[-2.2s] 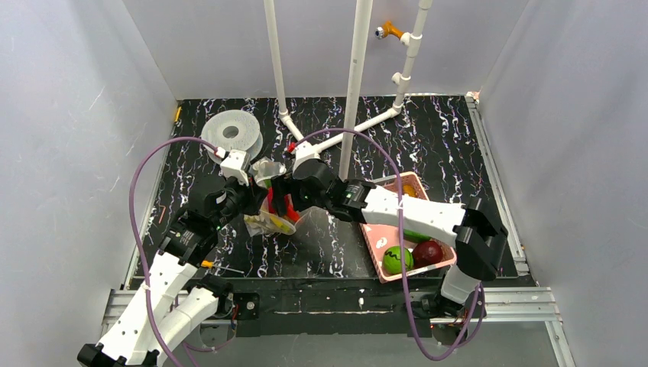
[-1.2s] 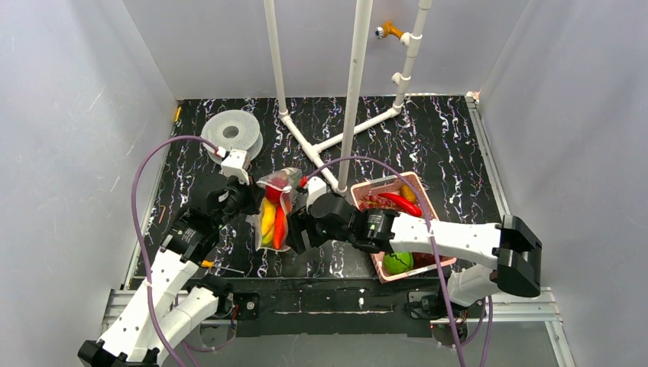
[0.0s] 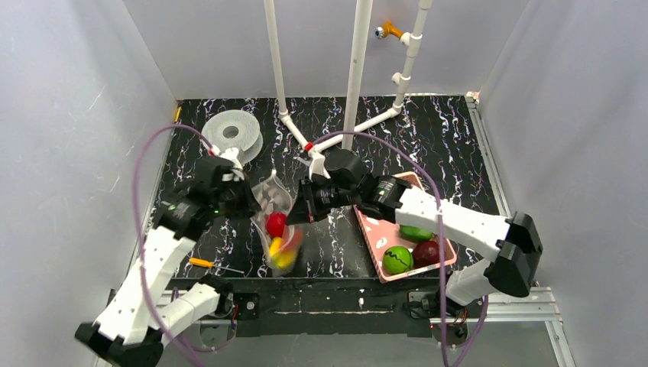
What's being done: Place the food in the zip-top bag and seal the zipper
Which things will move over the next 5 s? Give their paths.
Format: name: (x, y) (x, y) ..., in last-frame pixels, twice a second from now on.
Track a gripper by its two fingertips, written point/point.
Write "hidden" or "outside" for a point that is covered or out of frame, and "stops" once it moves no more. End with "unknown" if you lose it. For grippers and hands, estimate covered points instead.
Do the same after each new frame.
clear zip-top bag: (275, 223) (270, 225) (266, 219) (265, 211) stops
small toy watermelon: (397, 261) (397, 261) (397, 261) (397, 261) (397, 261) (397, 261) (397, 262) (398, 263) (381, 246) (351, 216) (285, 208)
yellow toy banana: (280, 252) (270, 252) (264, 241) (261, 231) (261, 228) stops
orange toy carrot: (290, 241) (279, 236) (273, 227) (272, 220) (277, 220) stops
red toy fruit: (276, 224) (272, 218) (266, 202) (263, 193) stops
robot's left gripper: (260, 206)/(260, 206) (261, 203)/(261, 203) (261, 199)/(261, 199) (251, 189)/(251, 189) (264, 190)/(264, 190) (272, 189)/(272, 189) stops
robot's right gripper: (286, 221)/(286, 221) (288, 226)/(288, 226) (285, 223)/(285, 223) (285, 215)/(288, 214) (324, 221)/(339, 214) (383, 232)/(410, 240) (387, 250)/(417, 263) (385, 256)/(412, 268) (388, 252)/(414, 265) (378, 218)/(405, 225) (298, 219)/(317, 207)

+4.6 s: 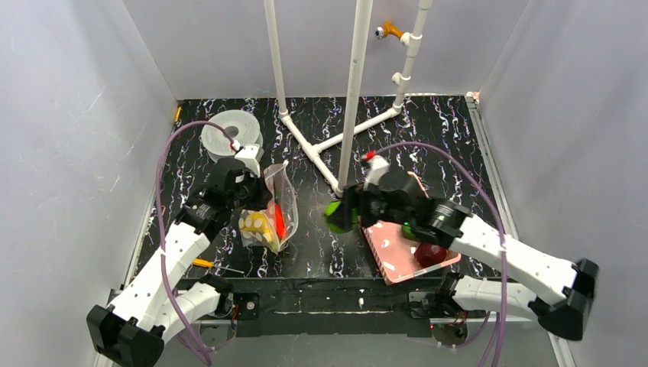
small toy watermelon: (340, 216) (279, 207) (278, 200) (282, 196) (285, 207) (286, 216) (284, 220) (282, 222) (280, 221) (269, 211) (265, 205)
robot's left gripper: (270, 193)/(270, 193) (265, 191)/(265, 191) (264, 193)/(264, 193) (266, 191)/(266, 191) (267, 190)/(267, 190) (266, 190)/(266, 190) (266, 190)/(266, 190) (266, 191)/(266, 191) (260, 192)/(260, 192) (251, 201)/(251, 201) (255, 194)/(255, 194)
robot's right gripper: (329, 218)/(351, 210) (270, 209)/(290, 196) (267, 205)/(289, 193) (273, 199)/(297, 189) (268, 209)/(291, 196) (269, 206)/(294, 193) (297, 206)/(312, 200) (292, 214)/(298, 211) (289, 199)/(289, 199) stops

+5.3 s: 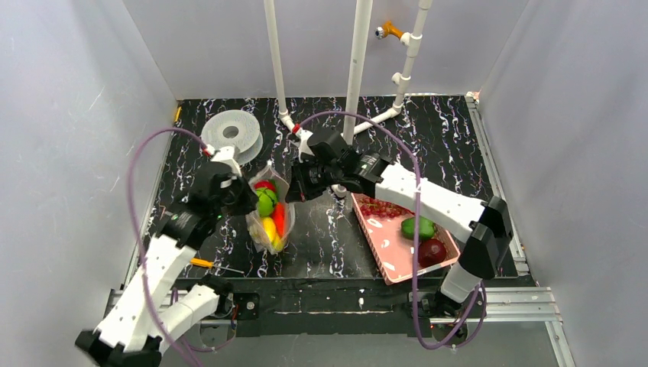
clear zip-top bag: (269, 210) (271, 216) (267, 215) (264, 213) (264, 212) (264, 213) (264, 213) (264, 213) (264, 213) (264, 213) (262, 221)
green bell pepper: (417, 229) (417, 229) (417, 229) (417, 229) (417, 229) (417, 229) (416, 228) (411, 224) (403, 216) (396, 212) (360, 209)
yellow toy banana: (269, 230) (269, 235) (260, 235) (252, 231) stops
orange toy carrot: (278, 218) (278, 224) (274, 224) (271, 223) (272, 224) (272, 225) (272, 225) (272, 225) (272, 225) (272, 225) (268, 232)
robot's left gripper: (256, 197)/(256, 197) (251, 187)/(251, 187) (253, 197)/(253, 197) (254, 195)/(254, 195) (259, 193)/(259, 193) (260, 193)/(260, 193) (261, 194)/(261, 194) (261, 194)/(261, 194) (262, 194)/(262, 194) (265, 198)/(265, 198) (272, 206)/(272, 206)
robot's right gripper: (287, 199)/(287, 199) (287, 199)/(287, 199) (289, 205)/(289, 205) (296, 204)/(314, 195) (382, 209)/(411, 215) (412, 216)/(439, 233) (402, 217)/(429, 230) (398, 218)/(423, 230) (407, 215)/(409, 215) (393, 212)/(395, 213) (350, 204)/(352, 204)

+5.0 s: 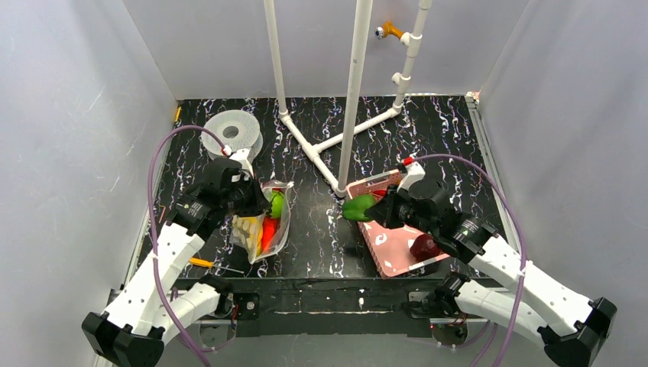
clear zip-top bag: (262, 221) (265, 221) (274, 221) (284, 222) (287, 222) (287, 220) (276, 224) (272, 224) stops
small toy watermelon: (272, 204) (277, 205) (282, 204) (288, 204) hidden hidden (278, 208) stops
green bell pepper: (359, 209) (303, 208) (289, 217) (291, 212) (288, 214) (285, 213) (282, 220) stops
yellow toy banana: (252, 231) (251, 230) (260, 234) (274, 238) (280, 238) (280, 239) (266, 243) (258, 241) (255, 237) stops
orange toy carrot: (268, 232) (271, 235) (281, 237) (295, 234) (300, 230) (301, 231) (289, 237) (286, 239) stops
red toy fruit: (270, 197) (273, 197) (278, 196) (283, 197) hidden (283, 198) (275, 200) hidden hidden hidden hidden
robot's left gripper: (269, 204)/(269, 204) (278, 207)/(278, 207) (282, 202)/(282, 202) (284, 202)/(284, 202) (283, 204)/(283, 204) (272, 197)/(272, 197) (273, 203)/(273, 203) stops
robot's right gripper: (369, 211)/(371, 211) (314, 208)/(316, 206) (301, 216)/(302, 215) (299, 215)/(301, 214) (285, 214)/(292, 210) (286, 218)/(306, 205) (346, 205)/(367, 199) (391, 208)/(414, 214) (388, 209)/(413, 215) (385, 191)/(410, 194) (382, 195)/(405, 199)

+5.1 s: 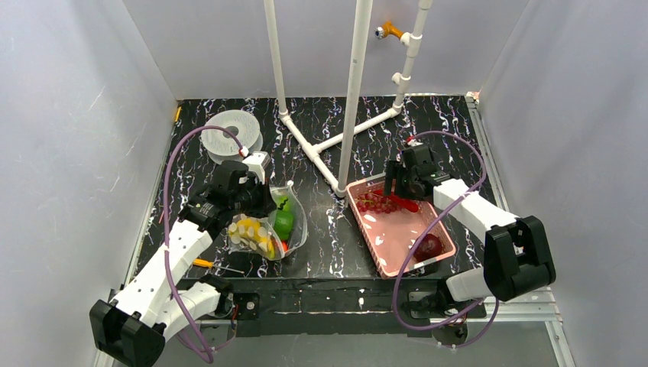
red chili pepper: (400, 201) (396, 209) (396, 210) (396, 207) (394, 203) (358, 215) (314, 223) (291, 222) (289, 216) stops
robot's right gripper: (384, 191)/(407, 194) (383, 206)/(404, 210) (388, 213)/(403, 216) (391, 209)/(401, 211) (385, 209)/(394, 209) (344, 229)/(351, 226) (292, 233)/(299, 231) (283, 222)/(292, 223) (274, 210)/(287, 211) (282, 209)/(299, 207) (294, 236)/(305, 231)

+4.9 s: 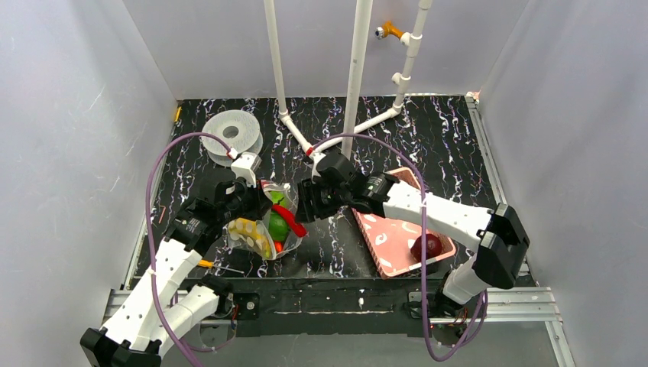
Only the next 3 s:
small toy watermelon: (274, 204) (274, 204) (274, 204) hidden (275, 203) (278, 202) (290, 206)
yellow toy banana: (250, 233) (250, 233) (250, 233) (250, 233) (250, 233) (253, 234) (270, 241)
robot's left gripper: (272, 202)/(272, 202) (272, 201)/(272, 201) (272, 201)/(272, 201) (272, 201)/(272, 201) (273, 201)/(273, 201) (275, 202)/(275, 202) (291, 210)/(291, 210)
robot's right gripper: (295, 220)/(308, 216) (292, 239)/(302, 233) (283, 217)/(292, 212) (290, 218)/(302, 212) (296, 213)/(306, 209) (292, 208)/(292, 208) (297, 215)/(297, 215)

